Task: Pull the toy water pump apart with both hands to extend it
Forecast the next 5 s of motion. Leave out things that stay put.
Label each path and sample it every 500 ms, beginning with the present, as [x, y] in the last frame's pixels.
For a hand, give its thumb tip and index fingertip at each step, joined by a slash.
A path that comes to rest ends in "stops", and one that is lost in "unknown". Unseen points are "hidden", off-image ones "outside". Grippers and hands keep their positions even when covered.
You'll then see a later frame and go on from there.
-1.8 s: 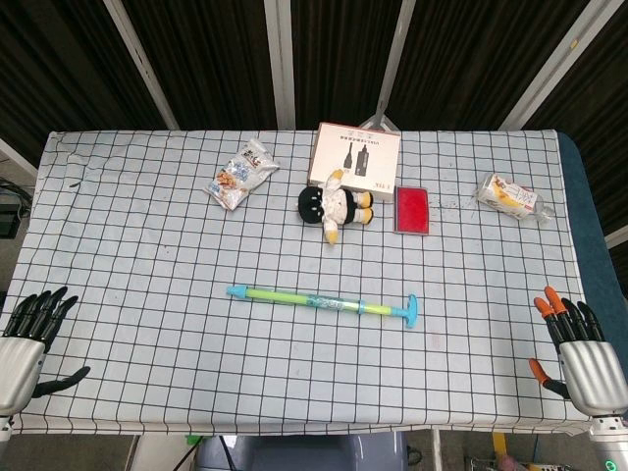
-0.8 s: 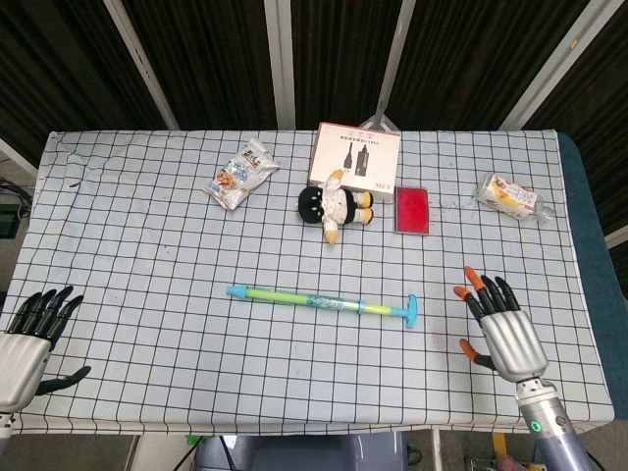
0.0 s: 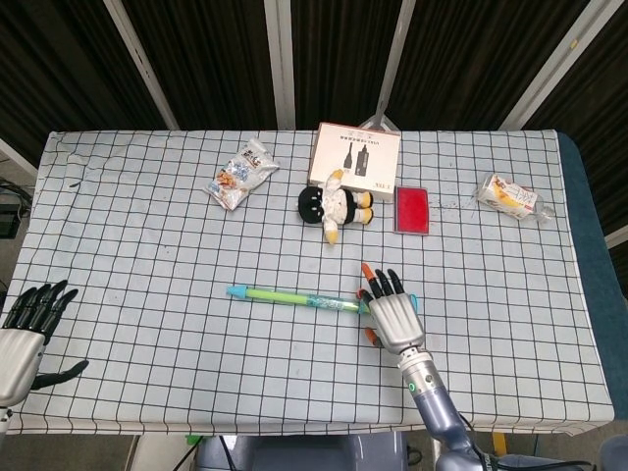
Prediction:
left hand: [86, 362]/[77, 290] [87, 360]/[77, 289] [90, 362]/[80, 289] [91, 362]/[80, 289] [91, 362]/[80, 289] [102, 361]/[98, 289] [151, 329]/[163, 270] [202, 324]/[216, 280] [230, 318]/[239, 285] [245, 316]/[251, 290] [248, 315]/[253, 293]
right hand: [367, 330]/[358, 293] [383, 312]/[380, 287] [394, 316]/[391, 292] [397, 320]/[395, 298] [396, 320]/[395, 303] [395, 320]/[394, 305] stops

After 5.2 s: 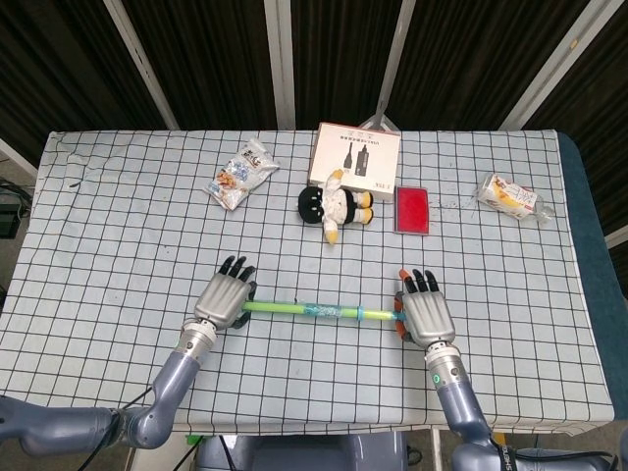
left hand: [248, 314]/[252, 293] [244, 309]/[247, 290] [218, 307]/[221, 287] [197, 310]/[199, 290] [191, 308]/[193, 288] [187, 305]/[188, 287] [186, 306]/[187, 287] [184, 312]/[187, 282] [180, 323]/[188, 270] [155, 343]/[160, 276] [86, 366]/[72, 294]
right hand: [398, 322]/[397, 308] [398, 321]/[397, 306] [407, 322]/[406, 308] [425, 320]/[424, 306] [436, 317]/[435, 304] [445, 313]/[445, 299] [451, 311]/[451, 297] [462, 310]/[460, 285] [475, 311]/[473, 265] [488, 336]/[490, 271] [539, 357]/[558, 291]

